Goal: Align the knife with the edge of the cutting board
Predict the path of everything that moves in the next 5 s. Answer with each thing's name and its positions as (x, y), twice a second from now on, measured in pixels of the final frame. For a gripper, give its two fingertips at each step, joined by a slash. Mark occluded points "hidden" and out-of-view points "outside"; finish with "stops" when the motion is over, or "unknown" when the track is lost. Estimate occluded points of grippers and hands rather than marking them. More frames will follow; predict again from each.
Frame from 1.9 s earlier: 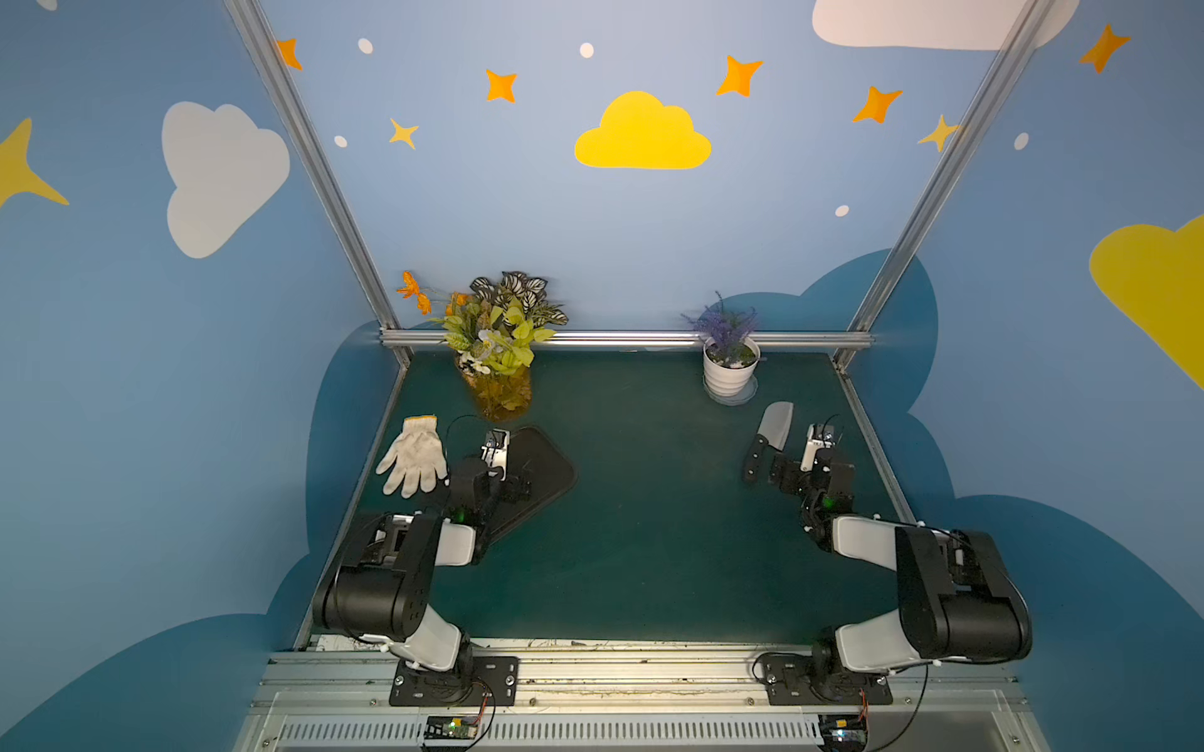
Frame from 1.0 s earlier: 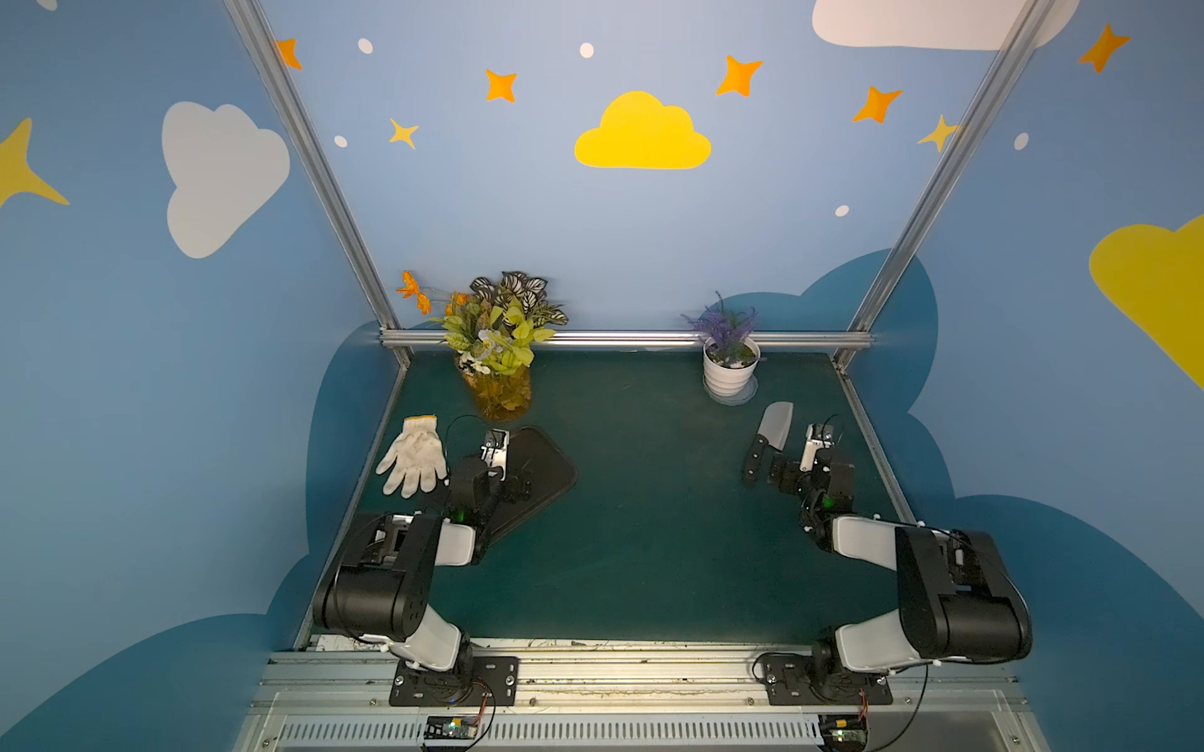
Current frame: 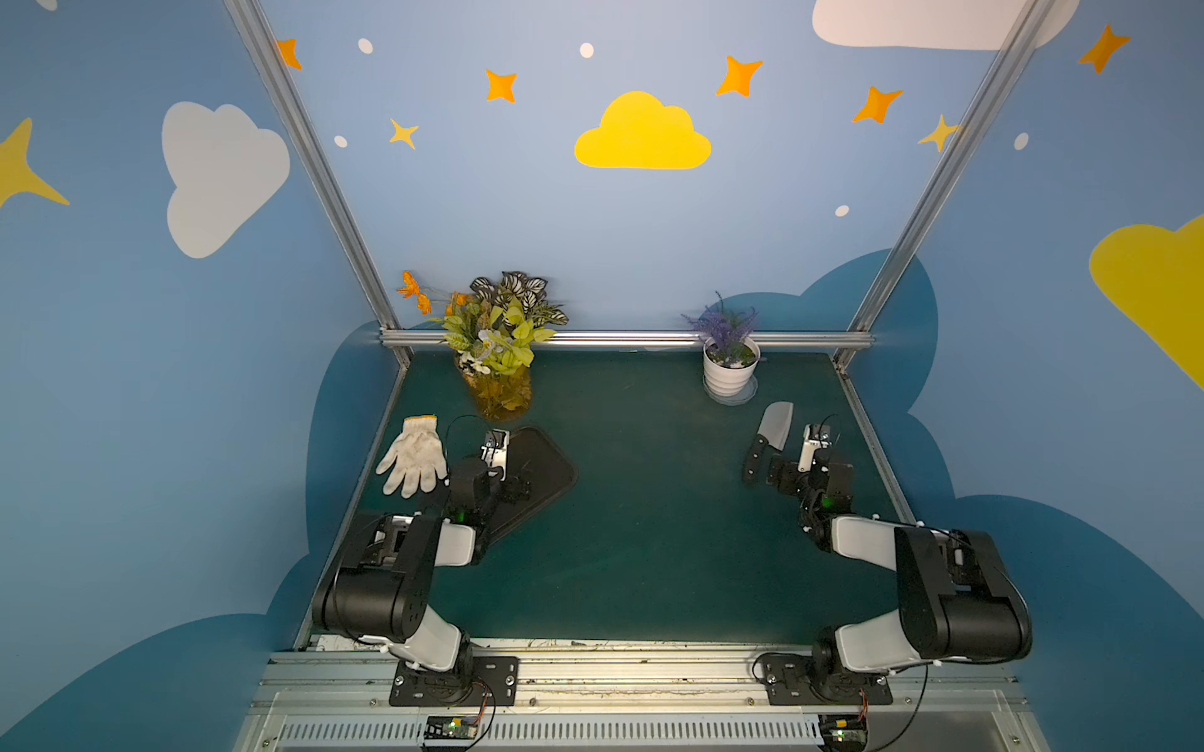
black cutting board: (506, 489) (506, 489) (506, 489) (506, 489) (506, 489) (506, 489) (506, 489) (507, 489) (513, 489) (528, 490) (542, 491)
left gripper: (527, 485)/(521, 494) (504, 481)/(504, 494) (481, 477)/(487, 493) (462, 474)/(472, 493) (455, 478)/(462, 495) (448, 482)/(452, 497) (450, 481)/(451, 496) (459, 479)/(461, 496) (468, 479)/(470, 496) (485, 479)/(487, 495) (503, 478)/(504, 493)
right gripper: (771, 466)/(773, 479) (748, 453)/(750, 473) (726, 441)/(728, 466) (696, 430)/(698, 460) (637, 429)/(641, 455) (578, 427)/(583, 449) (550, 434)/(556, 454) (544, 447)/(551, 466) (545, 455)/(553, 474) (563, 469)/(569, 487) (576, 477)/(581, 496)

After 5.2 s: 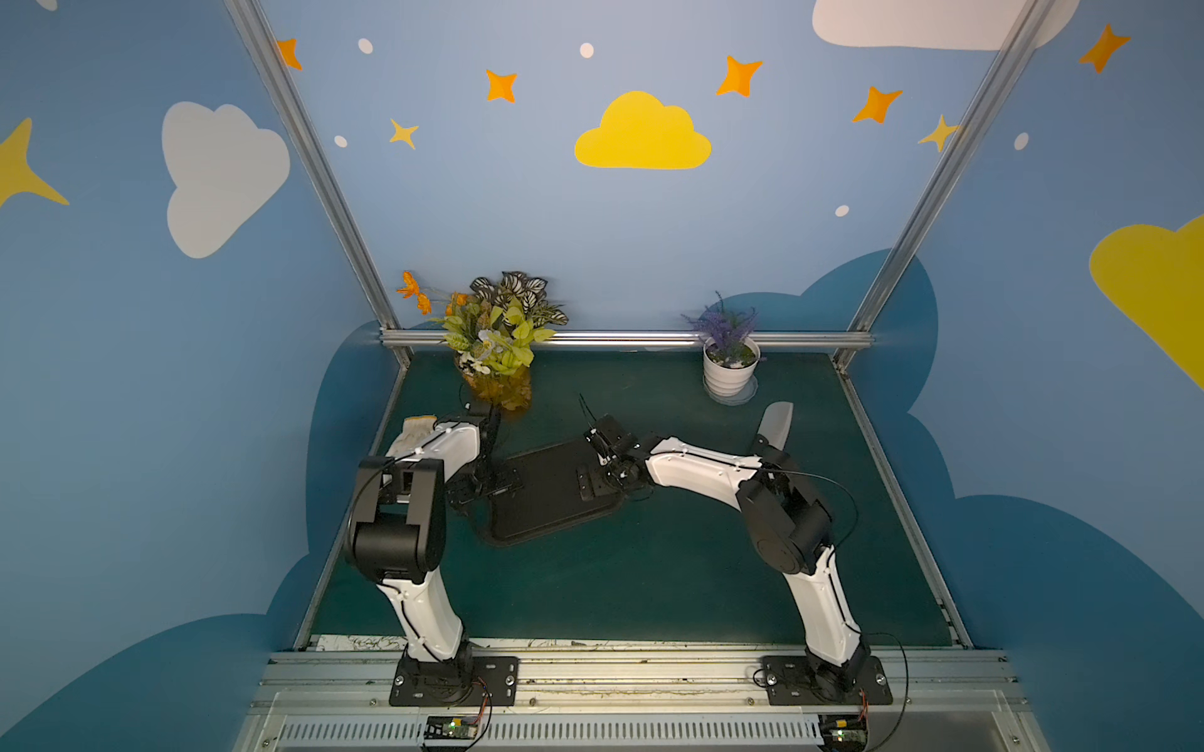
black cutting board: (547, 491) (561, 492) (573, 493) (584, 494) (602, 494) (617, 492) (631, 489) (638, 489) stops
left gripper: (510, 478)/(510, 493) (531, 473)/(530, 487) (549, 470)/(547, 484) (563, 471)/(559, 485) (583, 472)/(579, 485) (600, 469)/(596, 483) (616, 467)/(612, 480) (622, 466)/(618, 479) stops
right gripper: (579, 479)/(585, 498) (593, 487)/(597, 506) (606, 493)/(609, 512) (619, 494)/(621, 513) (637, 491)/(638, 510) (653, 487)/(654, 505) (668, 484)/(669, 501) (675, 483)/(675, 500) stops

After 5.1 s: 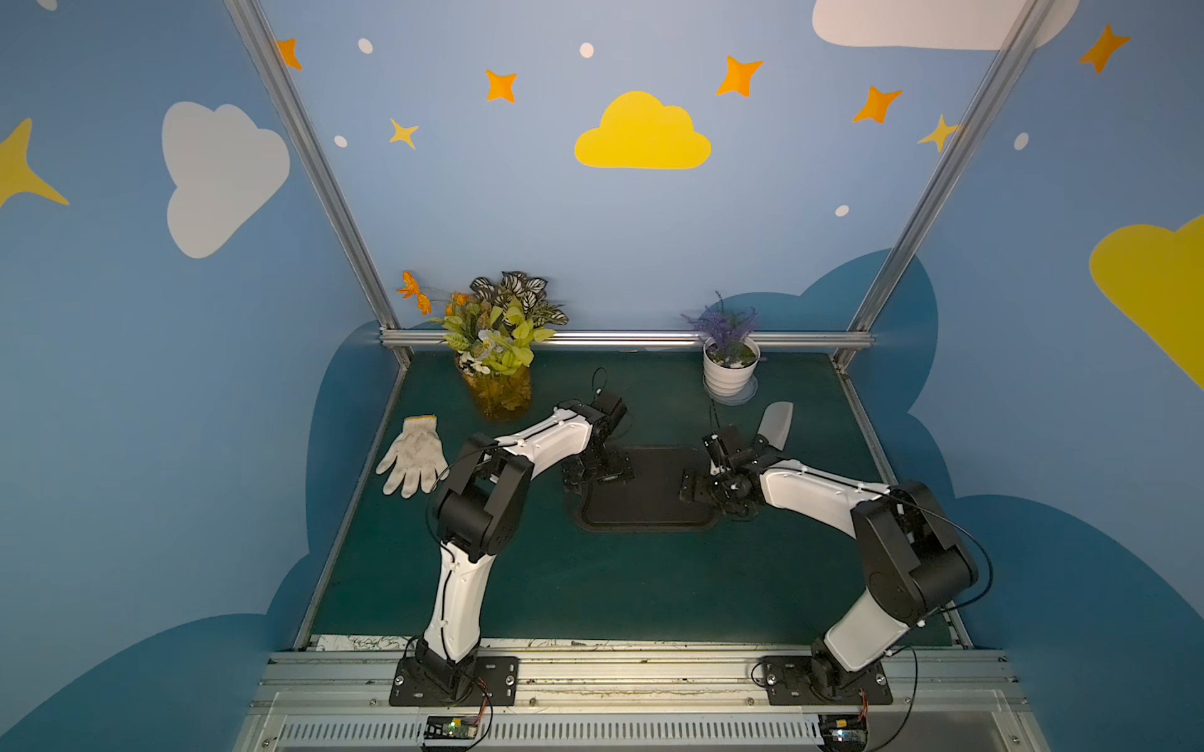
left gripper: (626, 464)/(625, 479) (624, 462)/(622, 479) (621, 461)/(619, 479) (619, 459)/(618, 477) (621, 447)/(622, 466) (611, 411)/(614, 432) (604, 413)/(602, 441) (610, 443)/(598, 479) (619, 458)/(600, 498) stops
right gripper: (683, 481)/(683, 500) (687, 479)/(686, 499) (692, 477)/(691, 498) (697, 476)/(695, 497) (702, 477)/(700, 498) (722, 453)/(719, 476) (740, 428)/(735, 451) (742, 408)/(737, 429) (739, 415)/(749, 436) (741, 430)/(764, 448) (746, 446)/(771, 455)

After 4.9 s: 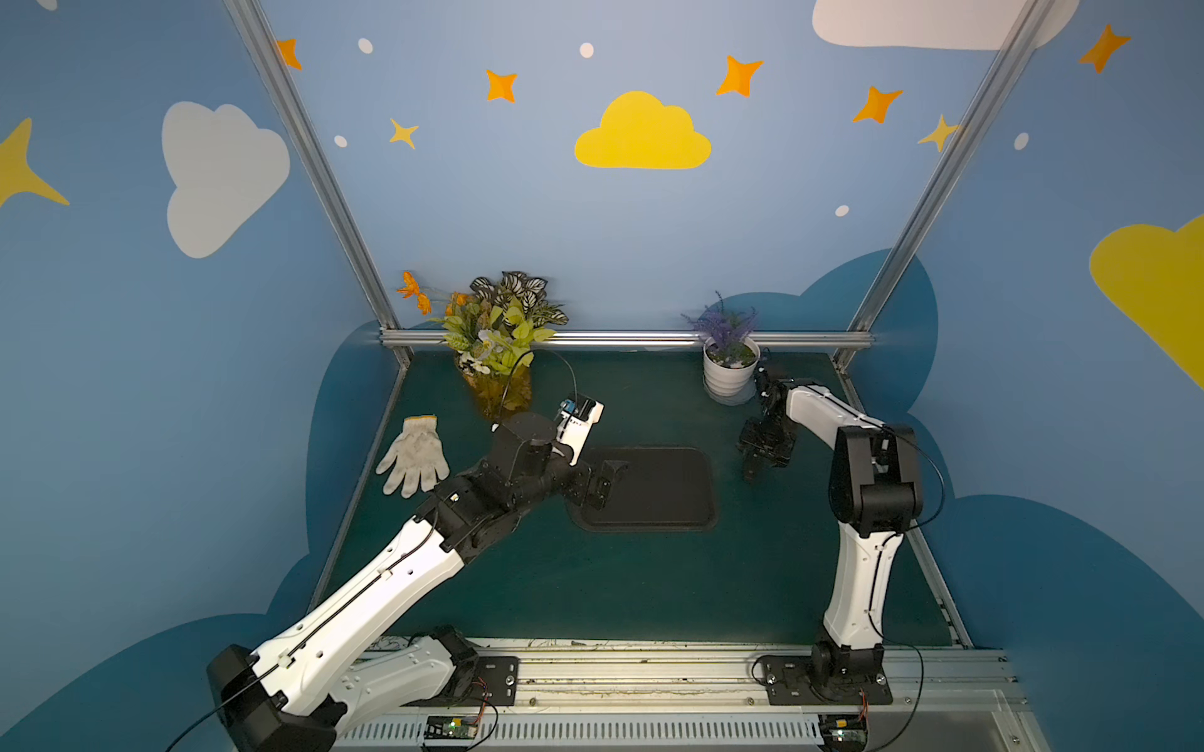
knife with black handle: (768, 438) (769, 440) (769, 440) (771, 447) (761, 468) (751, 489) stops
right gripper: (745, 446)/(771, 455) (749, 447)/(771, 455) (753, 447)/(770, 453) (756, 455)/(769, 459) (748, 478)/(762, 481) (739, 500)/(754, 504) (739, 500)/(754, 504) (739, 500)/(754, 504) (736, 500)/(751, 504) stops

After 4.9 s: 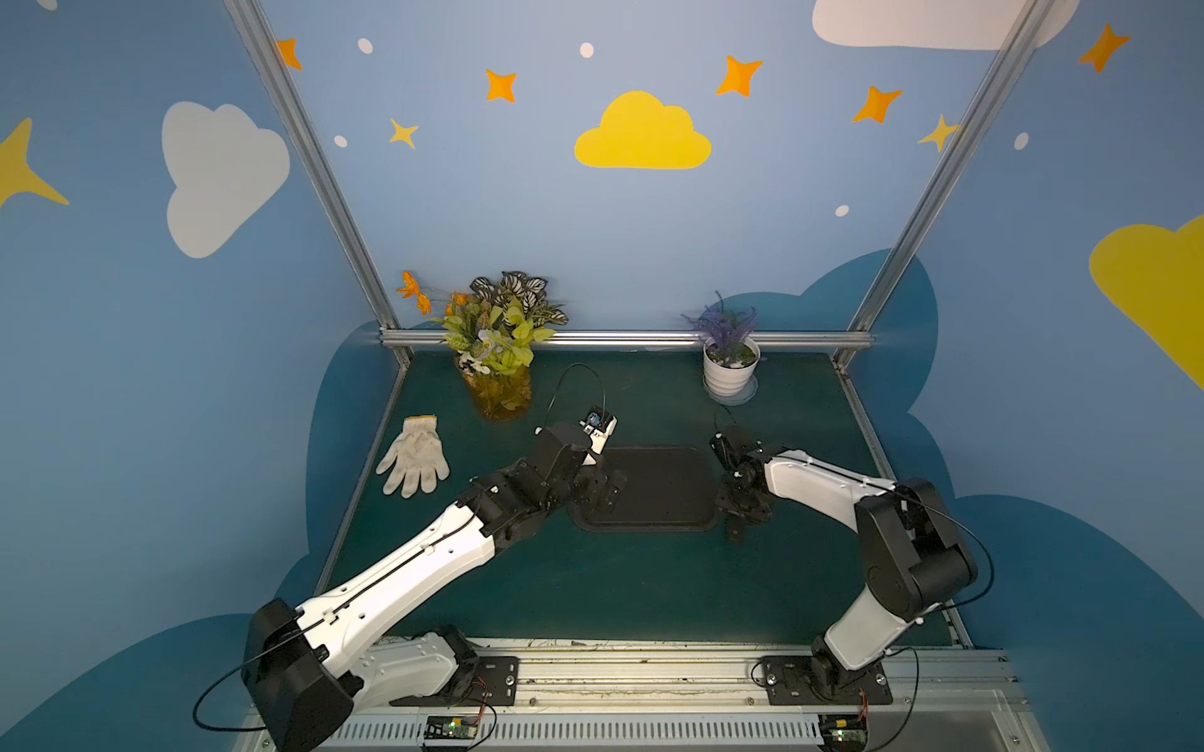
knife with black handle: (745, 491) (736, 484) (722, 475) (705, 471) (686, 473) (669, 485) (666, 504) (667, 522) stops
left gripper: (626, 476)/(609, 508) (614, 466)/(600, 501) (594, 461)/(585, 497) (578, 453)/(573, 491) stops
right gripper: (732, 506)/(747, 509) (722, 502)/(737, 506) (708, 498)/(723, 500) (694, 499)/(709, 500) (676, 506)/(691, 506) (663, 519)/(678, 519) (661, 536)/(676, 536) (662, 552)/(677, 551) stops

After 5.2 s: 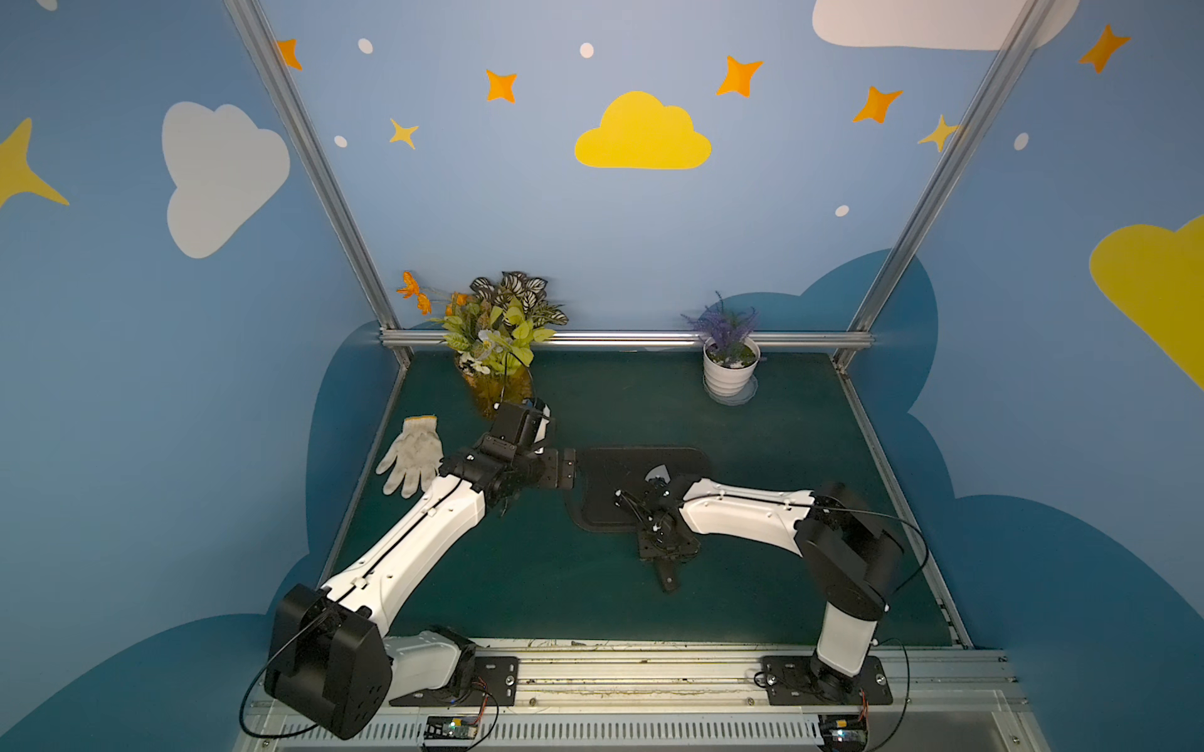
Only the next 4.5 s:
knife with black handle: (662, 526) (662, 526) (662, 526) (665, 524) (675, 516) (682, 512) (689, 513) stops
left gripper: (576, 451)/(570, 489) (576, 451)/(570, 489) (581, 456)/(575, 494) (588, 469)/(583, 509) stops
right gripper: (655, 549)/(674, 547) (654, 548)/(672, 547) (653, 548)/(670, 548) (656, 548)/(673, 548) (665, 545)/(682, 545) (672, 542)/(689, 542) (678, 542)/(694, 542) stops

